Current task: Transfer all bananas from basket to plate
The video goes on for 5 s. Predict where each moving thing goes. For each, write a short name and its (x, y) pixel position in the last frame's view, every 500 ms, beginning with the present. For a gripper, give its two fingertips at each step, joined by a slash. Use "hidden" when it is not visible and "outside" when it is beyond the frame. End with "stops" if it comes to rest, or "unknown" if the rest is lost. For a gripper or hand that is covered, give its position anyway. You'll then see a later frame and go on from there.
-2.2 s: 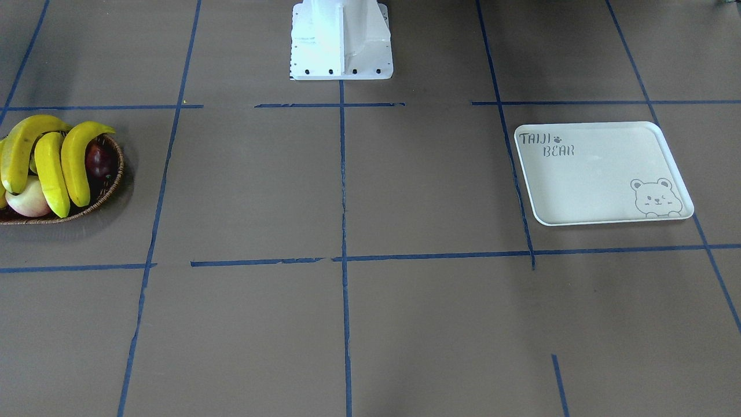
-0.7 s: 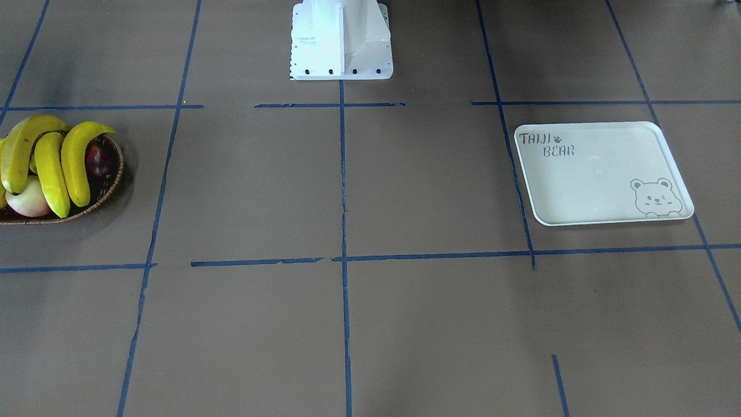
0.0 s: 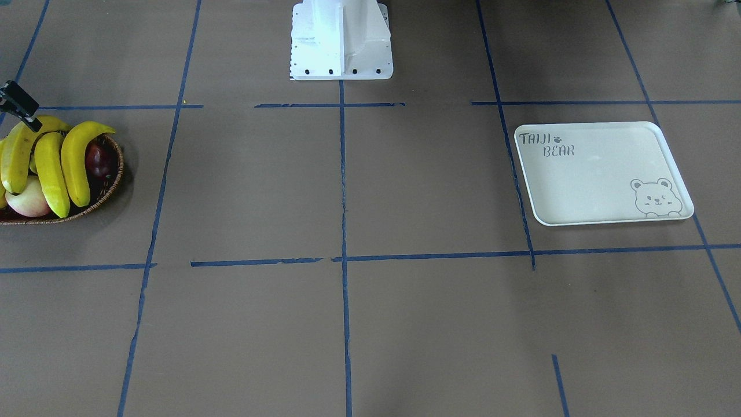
curved yellow banana: (23, 146) (24, 148) (25, 149) (25, 149) (22, 140) (39, 153) (100, 195) (205, 201) (311, 174) (334, 167) (352, 162)
robot's left gripper: outside outside outside outside outside outside outside (698, 201)/(655, 190) (566, 207)/(524, 193) (485, 188)/(445, 178) (412, 172)/(372, 164)
robot's right gripper: (39, 130)/outside (44, 133)/(5, 130) (46, 134)/(20, 133) (46, 133)/(28, 133) (43, 121)/(25, 121) (53, 136)/(36, 138) (121, 181)/(104, 184) (252, 184)/(236, 187) (324, 153)/(309, 161) (353, 145)/(339, 154) (373, 132)/(359, 141)

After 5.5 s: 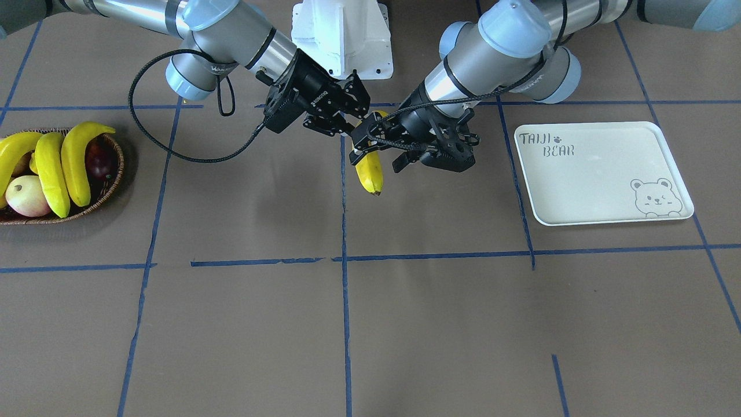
curved yellow banana: (368, 156) (369, 157) (369, 157) (377, 159) (388, 161) (406, 165) (489, 182) (569, 196) (626, 186) (661, 180) (659, 180)
robot's left gripper: (392, 170)/(352, 162) (382, 172)/(351, 167) (374, 171)/(349, 166) (368, 170)/(353, 168) (368, 167)/(354, 166) (408, 187)/(395, 188) (525, 219)/(515, 223) (620, 203)/(609, 207) (667, 195)/(655, 199) (671, 194)/(656, 198) (686, 187)/(653, 194)
robot's right gripper: (377, 128)/(363, 138) (378, 127)/(364, 137) (378, 127)/(364, 137) (378, 127)/(364, 137) (381, 121)/(351, 142) (364, 132)/(329, 150) (313, 163)/(274, 170) (237, 176)/(191, 181) (153, 176)/(100, 184) (137, 177)/(82, 186) (119, 178)/(63, 187)

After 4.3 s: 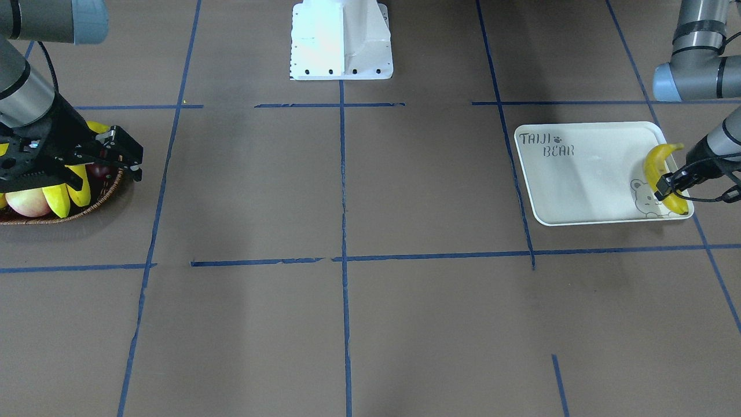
curved yellow banana: (9, 158) (9, 158) (9, 158) (9, 158) (9, 158) (9, 157) (8, 157) (8, 156) (7, 153) (7, 141) (8, 129)
robot's left gripper: (670, 194)/(657, 198) (678, 189)/(649, 197) (693, 187)/(658, 188) stops
robot's right gripper: (139, 177)/(84, 186) (131, 178)/(76, 186) (83, 164)/(27, 174) (31, 134)/outside (3, 138)/outside outside (23, 153)/outside (22, 152)/outside (18, 153)/outside (17, 146)/outside (9, 129)/outside

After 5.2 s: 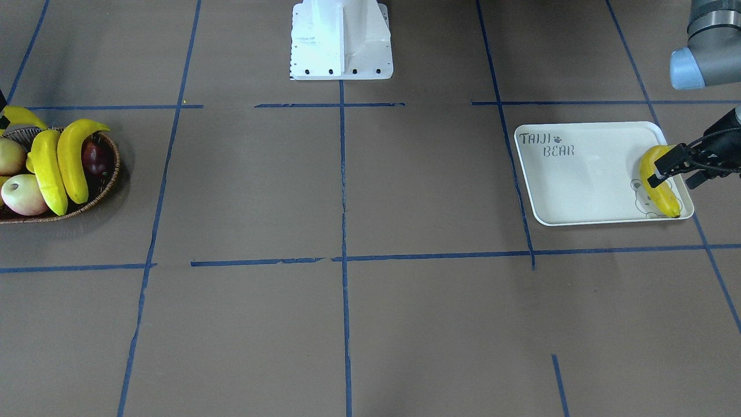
curved yellow banana: (8, 125) (47, 151) (86, 177) (145, 187) (233, 175) (313, 164) (328, 158) (342, 152) (346, 150) stops
robot's left gripper: (686, 187)/(651, 185) (685, 187)/(649, 185) (672, 198)/(636, 195) (584, 210)/(549, 208) (501, 198)/(467, 200) (438, 184)/(404, 191) (390, 173)/(354, 178) (373, 164)/(335, 167) (361, 164)/(326, 166) (356, 165)/(325, 167) (353, 166)/(327, 167)
robot's right gripper: (6, 127)/outside outside (21, 154)/outside (179, 178)/(158, 186) (269, 161)/(249, 170) (327, 144)/(308, 153) (350, 131)/(331, 141) (353, 129)/(334, 139) stops

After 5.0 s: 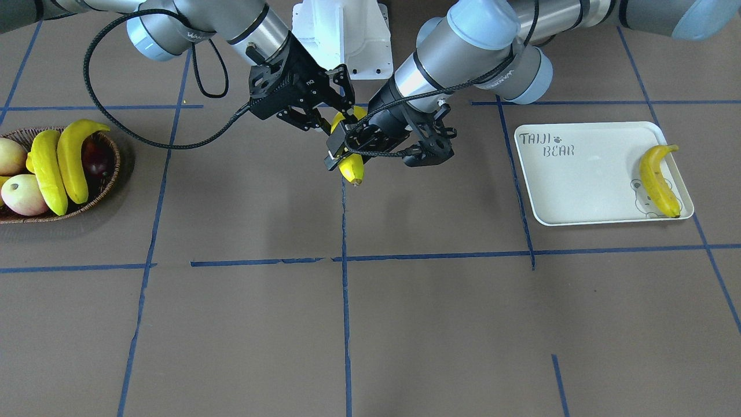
curved yellow banana: (350, 147) (349, 147) (348, 146) (388, 156) (446, 170) (515, 176) (589, 168) (621, 163) (631, 166) (636, 172) (636, 181)
robot's left gripper: (352, 166)/(327, 168) (348, 166)/(331, 166) (351, 167)/(334, 167) (376, 176)/(361, 177) (461, 193)/(448, 197) (557, 197)/(546, 201) (606, 181)/(594, 185) (628, 178)/(616, 181) (641, 181)/(628, 184) (661, 184)/(641, 189) (688, 181)/(657, 187)
robot's right gripper: (355, 125)/(337, 135) (356, 125)/(337, 135) (364, 114)/(324, 135) (361, 116)/(320, 137) (342, 135)/(299, 151) (280, 171)/(232, 177) (189, 193)/(135, 199) (143, 200)/(86, 209) (141, 200)/(84, 209) (142, 200)/(84, 209) (125, 190)/(68, 199)

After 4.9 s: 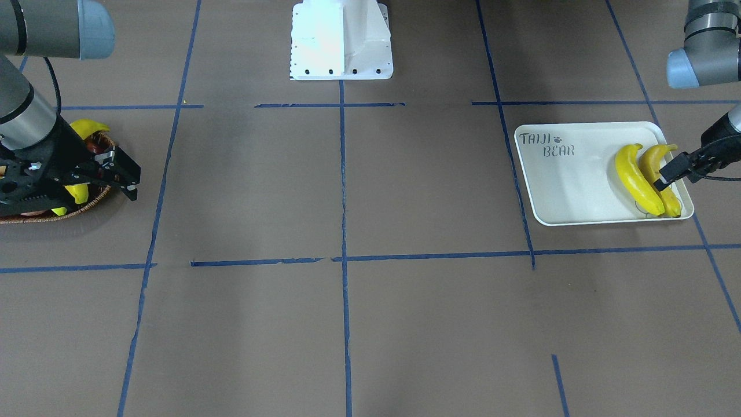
robot's right gripper: (133, 196)/(76, 205) (86, 159)/(32, 167) (55, 134)/(6, 142) (66, 135)/(20, 141) (70, 136)/(26, 144) (65, 135)/(26, 145) (61, 133)/(26, 143) (56, 132)/(21, 142) (55, 135)/(20, 145) (57, 139)/(24, 148) (57, 142)/(27, 151)

